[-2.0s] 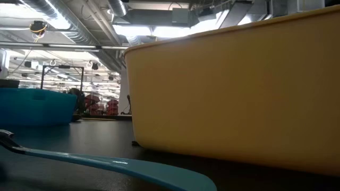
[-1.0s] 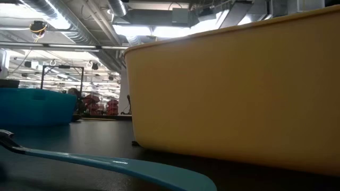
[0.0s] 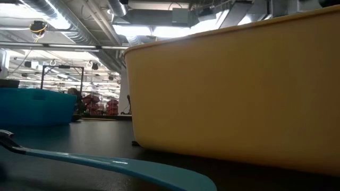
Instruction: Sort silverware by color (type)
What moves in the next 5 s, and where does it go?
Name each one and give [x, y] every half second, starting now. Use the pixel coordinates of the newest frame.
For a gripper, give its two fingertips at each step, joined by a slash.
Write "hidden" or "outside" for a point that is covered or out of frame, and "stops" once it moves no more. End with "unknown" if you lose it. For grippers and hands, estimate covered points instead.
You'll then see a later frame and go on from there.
left gripper: outside outside [105, 20]/[108, 19] [115, 27]/[117, 25] [119, 31]/[121, 28] [119, 31]/[122, 29] [126, 41]/[129, 39] [137, 58]/[140, 56] [144, 79]/[148, 77] [146, 98]/[151, 96] [142, 105]/[148, 104]
right gripper: outside outside outside [167, 88]/[175, 88] [167, 102]/[175, 102] [167, 111]/[173, 111] [167, 106]/[172, 106] [167, 97]/[172, 97] [173, 89]/[177, 89] [178, 85]/[182, 85] [182, 85]/[186, 85]

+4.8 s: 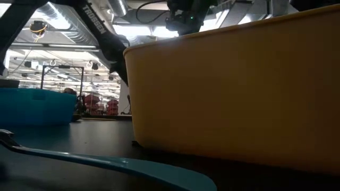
left gripper: [142, 105]/[149, 103] [141, 106]/[147, 105] [140, 107]/[146, 106] [139, 108]/[144, 107] [151, 98]/[157, 97] [163, 88]/[169, 87] [173, 80]/[180, 79] [177, 82]/[184, 80] [177, 82]/[183, 81] [176, 82]/[182, 81] [174, 82]/[181, 81]
right gripper: [178, 85]/[182, 85] [188, 84]/[192, 84] [197, 83]/[202, 83] [207, 82]/[212, 82] [205, 83]/[211, 83] [203, 84]/[209, 84] [202, 85]/[207, 85] [202, 85]/[207, 85] [201, 85]/[208, 85] [204, 86]/[213, 86] [215, 92]/[225, 92]

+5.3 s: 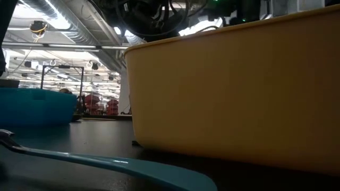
left gripper: [174, 82]/[181, 81] [175, 79]/[184, 78] [175, 76]/[187, 75] [174, 76]/[187, 74] [170, 80]/[183, 78] [162, 85]/[174, 83] [146, 94]/[156, 93] [135, 107]/[143, 106] [134, 115]/[141, 113] [135, 115]/[139, 114] [141, 105]/[145, 104]
right gripper: [223, 98]/[233, 98] [227, 100]/[235, 100] [231, 102]/[238, 102] [233, 99]/[238, 99] [230, 89]/[235, 89] [227, 83]/[232, 83] [220, 85]/[225, 85] [218, 88]/[223, 88] [218, 88]/[223, 88] [218, 88]/[223, 88] [214, 88]/[219, 88]

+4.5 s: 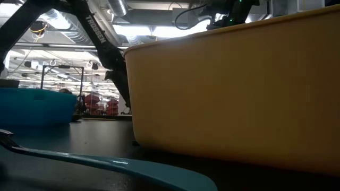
left gripper: [135, 115]/[139, 114] [141, 105]/[145, 104] [146, 95]/[151, 94] [153, 88]/[157, 87] [161, 85]/[165, 84] [164, 84]/[168, 83] [165, 84]/[169, 83] stops
right gripper: [218, 88]/[223, 88] [214, 88]/[219, 88] [210, 88]/[215, 88] [206, 86]/[211, 86] [203, 83]/[208, 83] [202, 82]/[207, 82] [202, 82]/[207, 82] [202, 82]/[209, 82] [211, 80]/[219, 80] [225, 76]/[235, 76] [258, 72]/[268, 72]

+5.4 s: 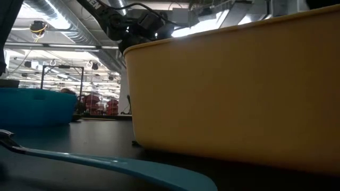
left gripper: [167, 81]/[171, 80] [164, 79]/[174, 76] [152, 72]/[162, 70] [129, 76]/[136, 75] [98, 90]/[103, 90] [79, 97]/[86, 97] [76, 104]/[83, 104] [76, 105]/[81, 105] [74, 104]/[80, 104] [77, 106]/[84, 106] [72, 114]/[80, 114]

